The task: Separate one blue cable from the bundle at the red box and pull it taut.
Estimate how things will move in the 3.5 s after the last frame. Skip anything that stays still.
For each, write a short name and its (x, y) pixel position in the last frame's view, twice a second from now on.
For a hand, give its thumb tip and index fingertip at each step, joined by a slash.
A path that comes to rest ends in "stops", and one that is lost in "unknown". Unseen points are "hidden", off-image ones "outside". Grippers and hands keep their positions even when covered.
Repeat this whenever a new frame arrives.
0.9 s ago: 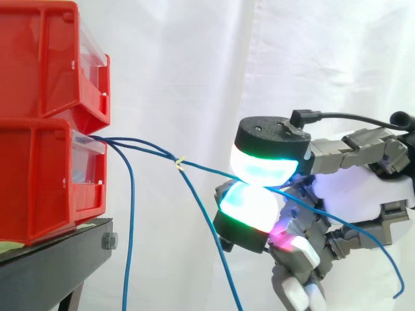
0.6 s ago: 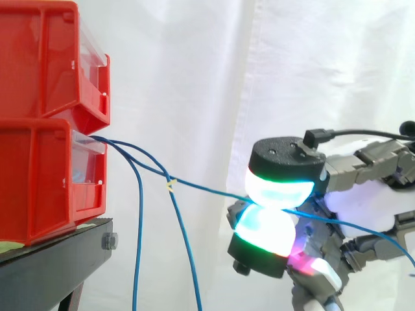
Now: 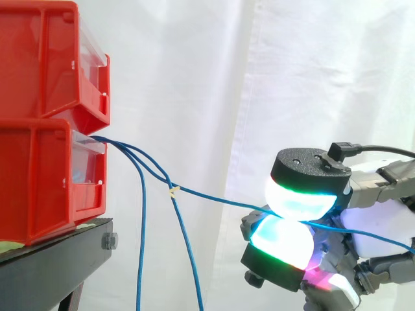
blue cable: (261, 209) (261, 207) (266, 191) (261, 190) stops
robot hand with glowing fingertips: (297, 213)/(287, 224) (298, 213)/(285, 223) (290, 193)/(278, 203) stops

